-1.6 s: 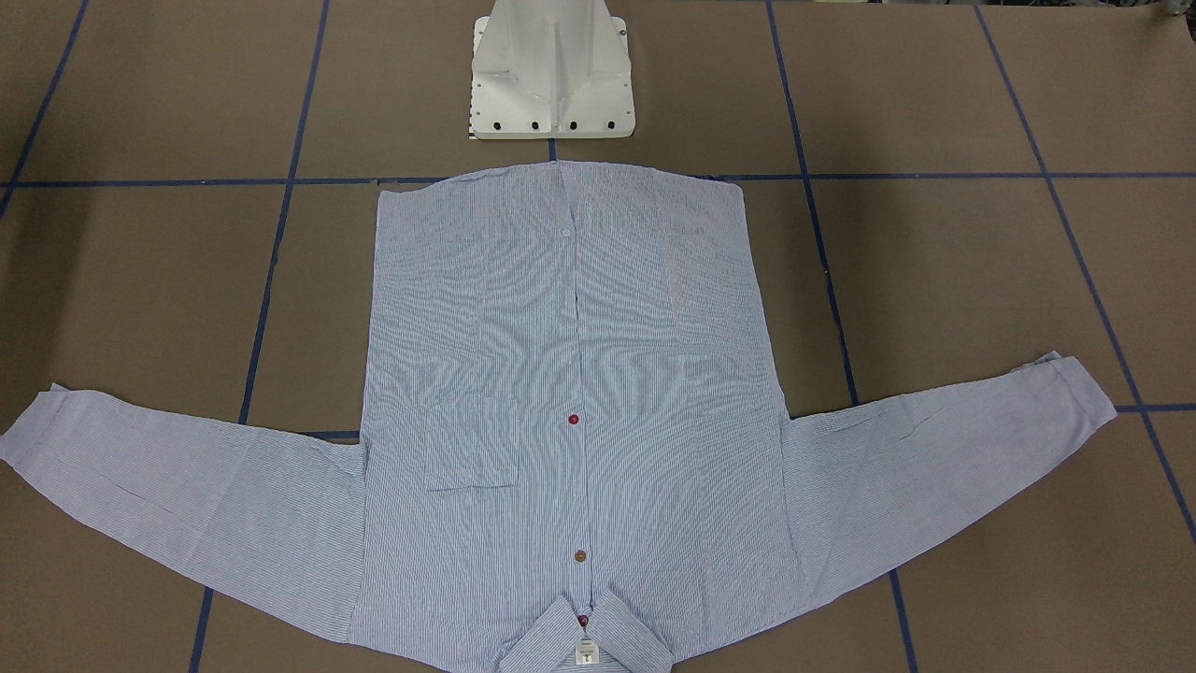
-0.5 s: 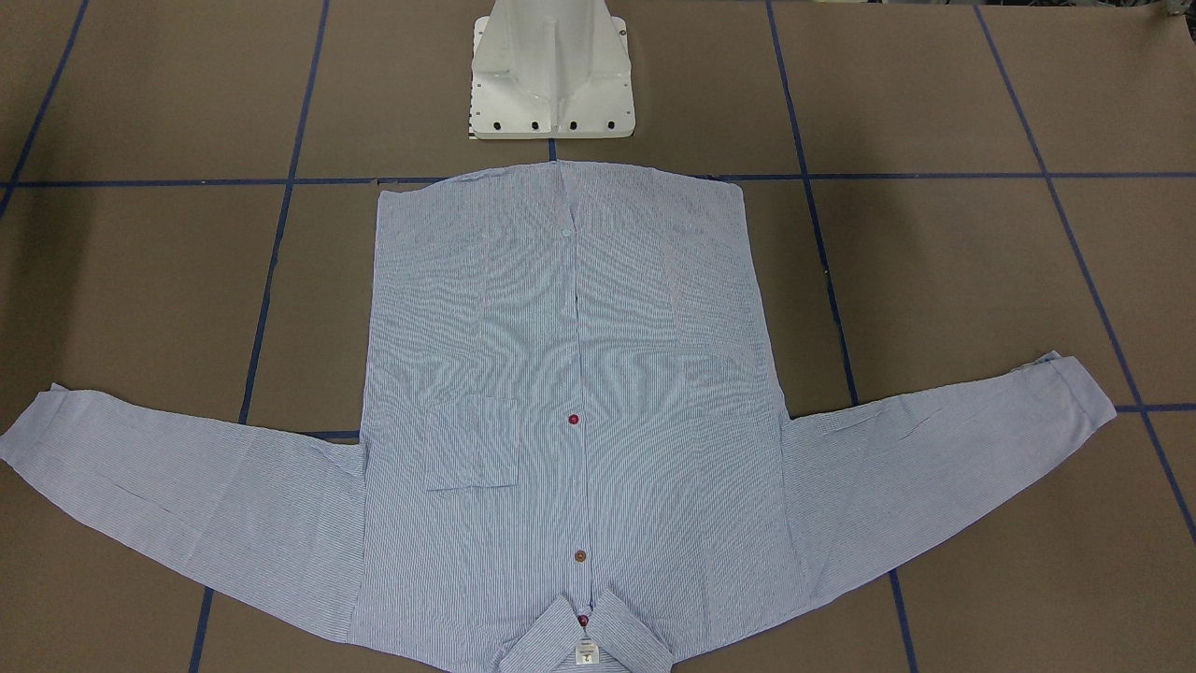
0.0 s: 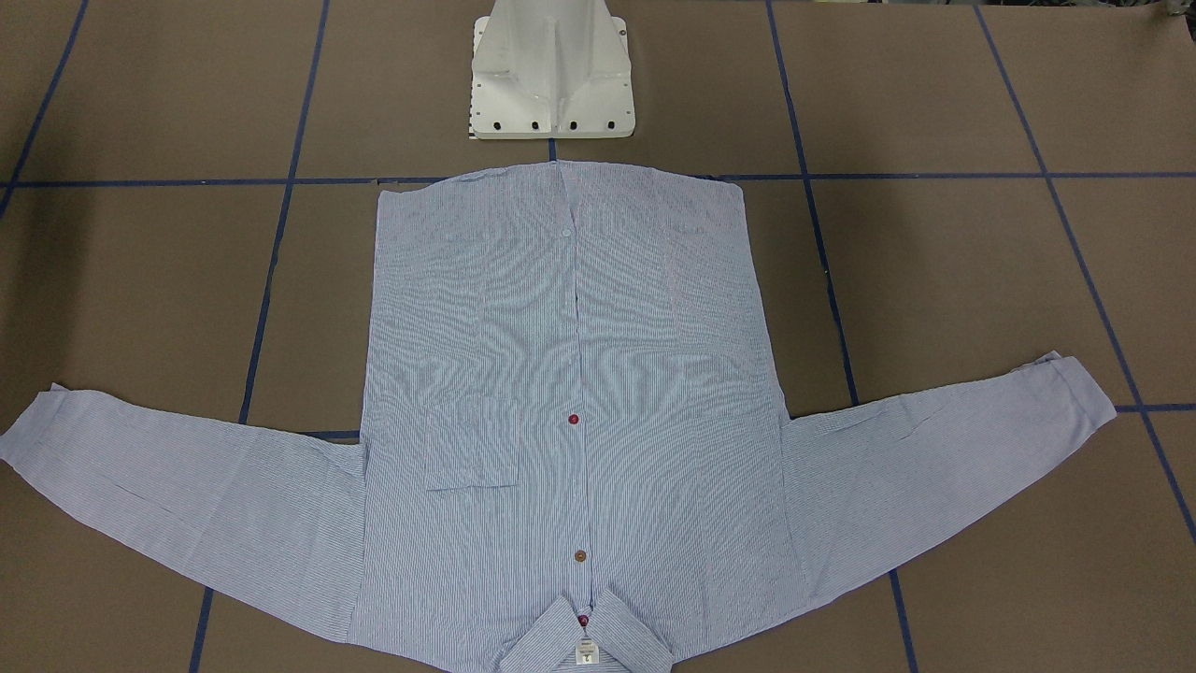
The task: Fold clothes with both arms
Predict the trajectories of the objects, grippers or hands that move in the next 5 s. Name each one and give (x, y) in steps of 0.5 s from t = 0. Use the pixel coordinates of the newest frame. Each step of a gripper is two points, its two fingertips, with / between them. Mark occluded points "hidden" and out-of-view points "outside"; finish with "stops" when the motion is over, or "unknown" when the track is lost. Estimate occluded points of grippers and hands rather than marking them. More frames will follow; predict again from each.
robot's right gripper: outside outside (10, 374)/outside (42, 381)/outside (56, 384)/outside (60, 393)/(5, 401) (54, 395)/(18, 400) (59, 394)/(24, 399) (59, 395)/(32, 399) (54, 396)/(40, 398) (49, 397)/(36, 399)

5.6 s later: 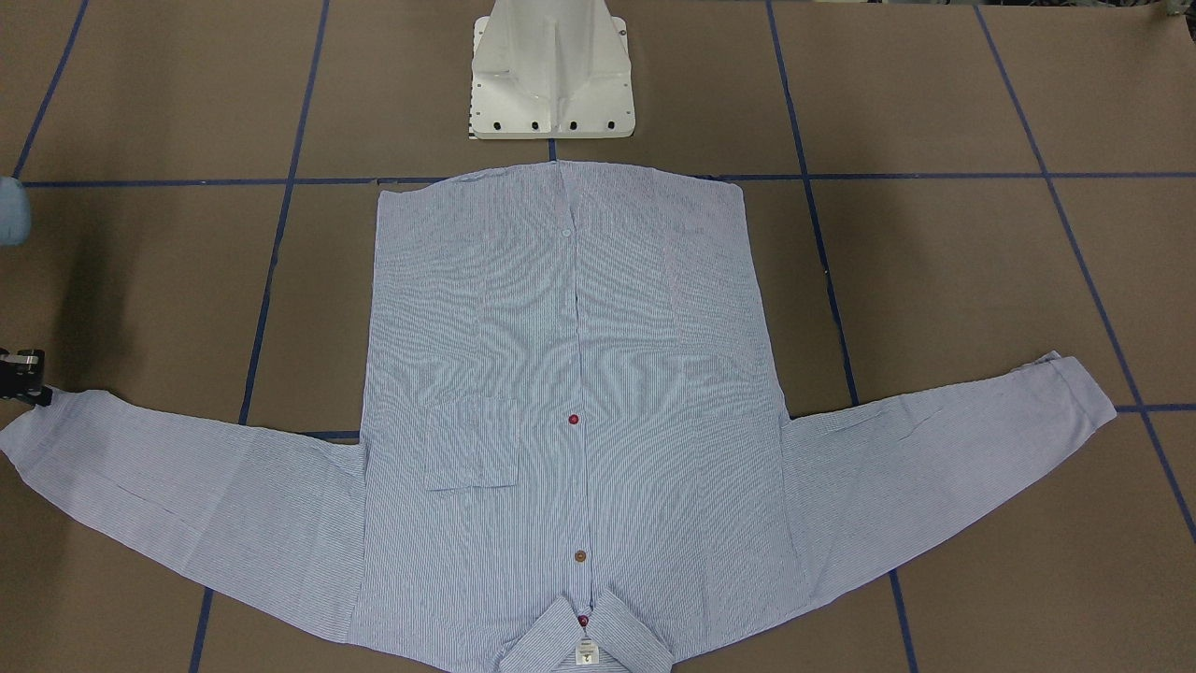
light blue striped shirt: (566, 436) (582, 436) (597, 436) (615, 434) (624, 433) stops
robot's right gripper: (44, 399)/(43, 399) (81, 402)/(80, 403) (187, 414)/(186, 415) (366, 403)/(365, 404) (517, 423)/(515, 424) (579, 432)/(578, 433) (613, 426)/(612, 426) (648, 404)/(647, 405) (653, 410)/(652, 411) (702, 406)/(691, 412) (747, 374)/(688, 403)

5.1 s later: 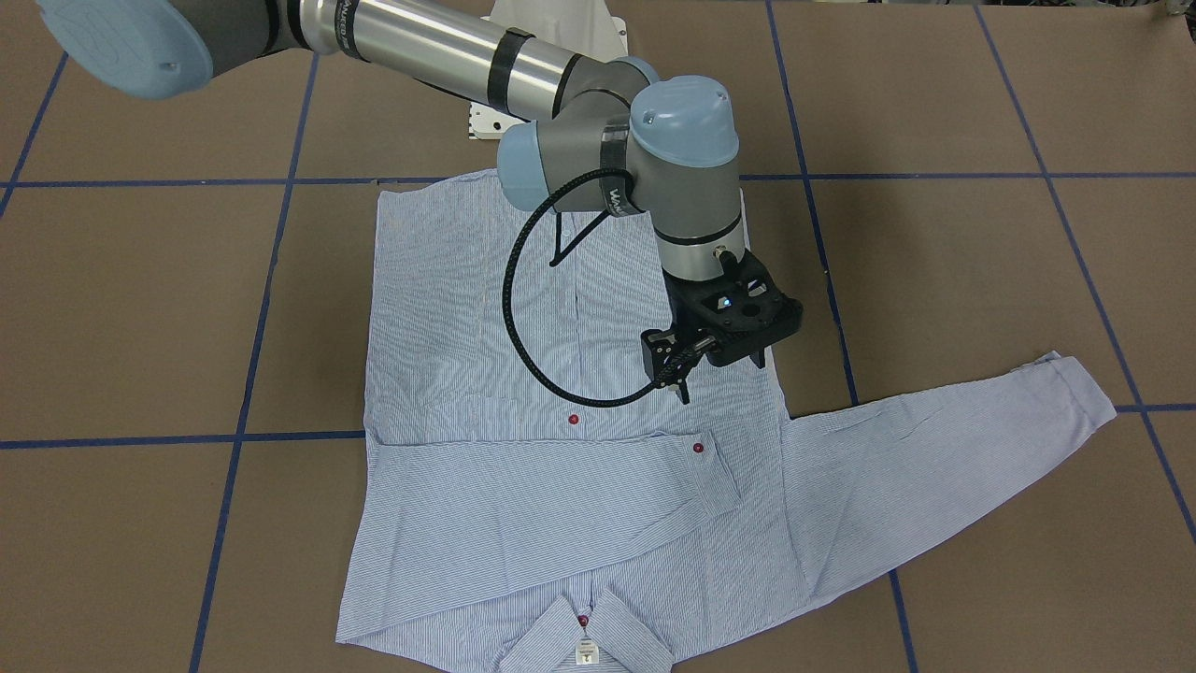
robot's left gripper: outside outside outside/(1155, 321) (1125, 334)/(1078, 346) (1110, 359)/(1071, 372) (1104, 373)/(1075, 383) (1097, 378)/(1081, 384) (1097, 378)/(1081, 384) (1094, 379)/(1079, 385) (1085, 383)/(1083, 384) (1061, 374)/(1061, 374)
robot's right gripper: (752, 368)/(685, 400) (714, 333)/(638, 358) (553, 290)/(468, 307) (398, 256)/(304, 275) (318, 260)/(218, 281) (311, 261)/(211, 281) (318, 253)/(219, 275) (320, 251)/(221, 273) (319, 250)/(220, 272) (317, 248)/(217, 270) (304, 247)/(205, 268)

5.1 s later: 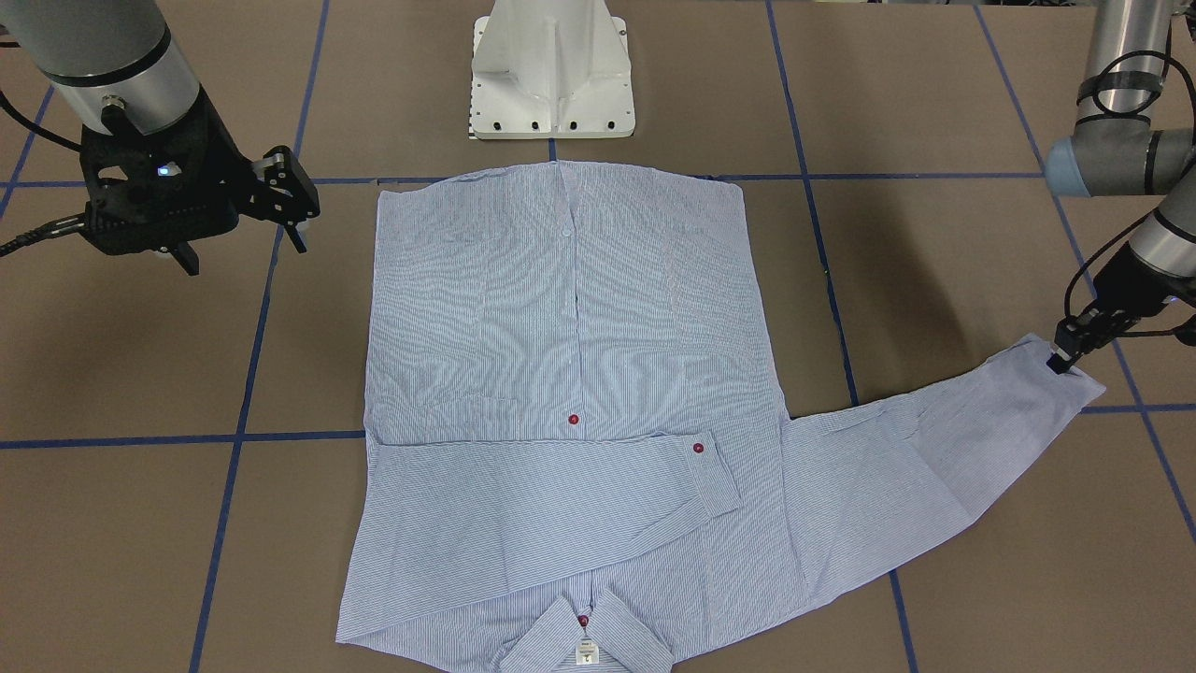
light blue striped shirt: (630, 428) (626, 428) (607, 426) (585, 424) (580, 422) stops
robot's left gripper: (1055, 371)/(1055, 371) (1016, 359)/(1016, 359) (922, 378)/(921, 378) (736, 377)/(736, 377) (610, 396)/(610, 397) (543, 381)/(542, 381) (511, 388)/(511, 388) (460, 378)/(458, 378) (471, 348)/(412, 357) (550, 321)/(485, 326) (654, 264)/(587, 264)
robot's right gripper: (301, 248)/(202, 268) (269, 252)/(172, 270) (212, 246)/(115, 264) (170, 242)/(71, 257) (159, 240)/(60, 253) (154, 242)/(56, 253) (151, 245)/(53, 255) (150, 247)/(53, 256) (161, 252)/(65, 264) (235, 255)/(149, 265) (323, 234)/(253, 243)

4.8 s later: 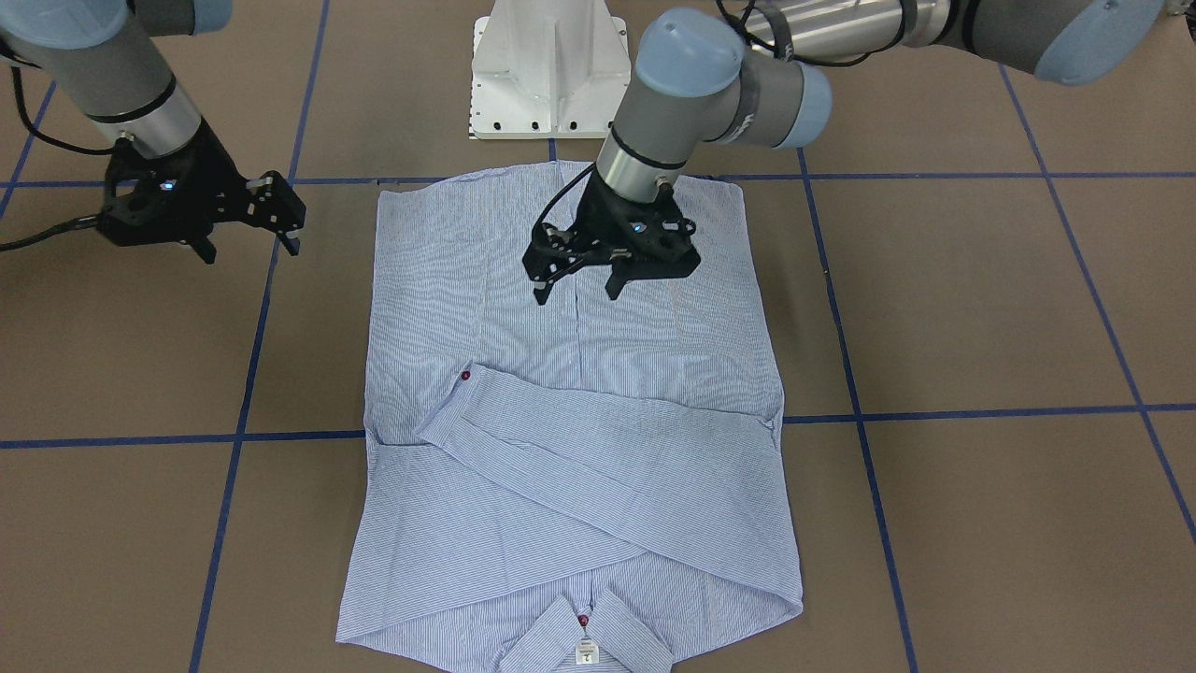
robot's left gripper: (615, 291)/(549, 294) (691, 237)/(624, 234) (698, 228)/(632, 224) (699, 223)/(632, 219) (703, 223)/(636, 219) stops
robot's right gripper: (300, 249)/(224, 256) (347, 212)/(283, 220) (382, 189)/(323, 194) (395, 186)/(342, 190) (419, 185)/(367, 189) (421, 188)/(369, 190) (408, 190)/(358, 192) (403, 193)/(363, 194) (395, 195)/(372, 196) (393, 194)/(379, 194) (387, 192)/(387, 192)

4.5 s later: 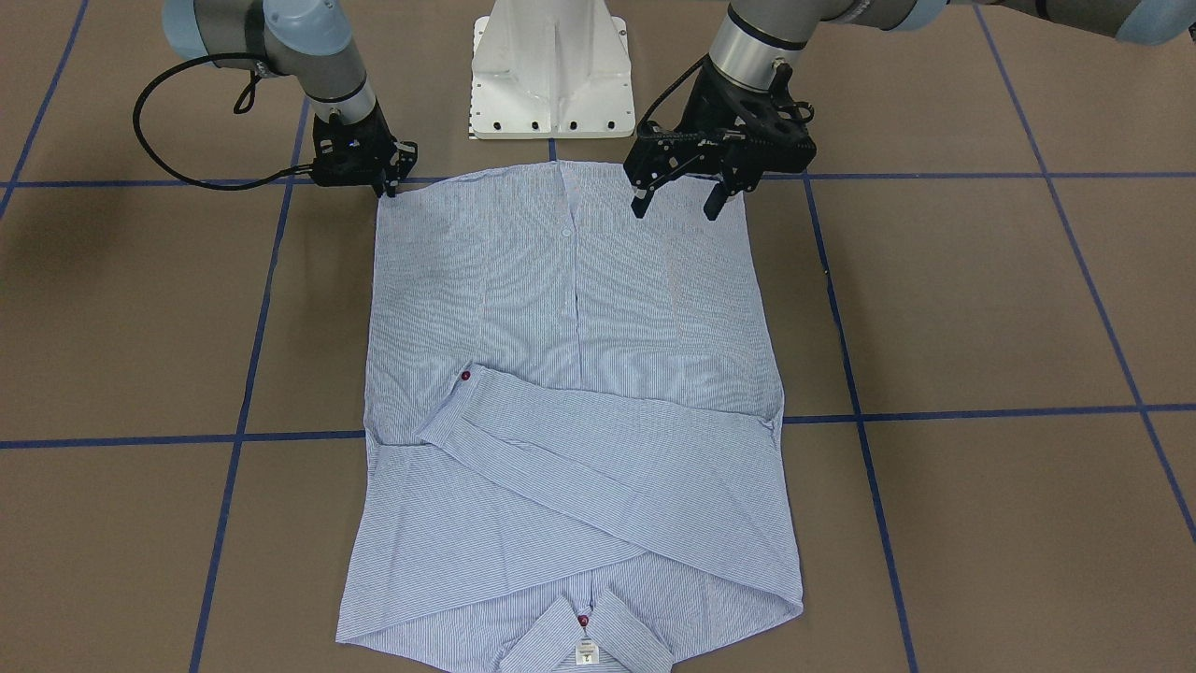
robot's left gripper: (705, 218)/(639, 215) (707, 219)/(641, 216) (728, 220)/(664, 220) (741, 192)/(685, 200) (762, 182)/(710, 196) (763, 194)/(717, 208) (755, 197)/(719, 207) stops

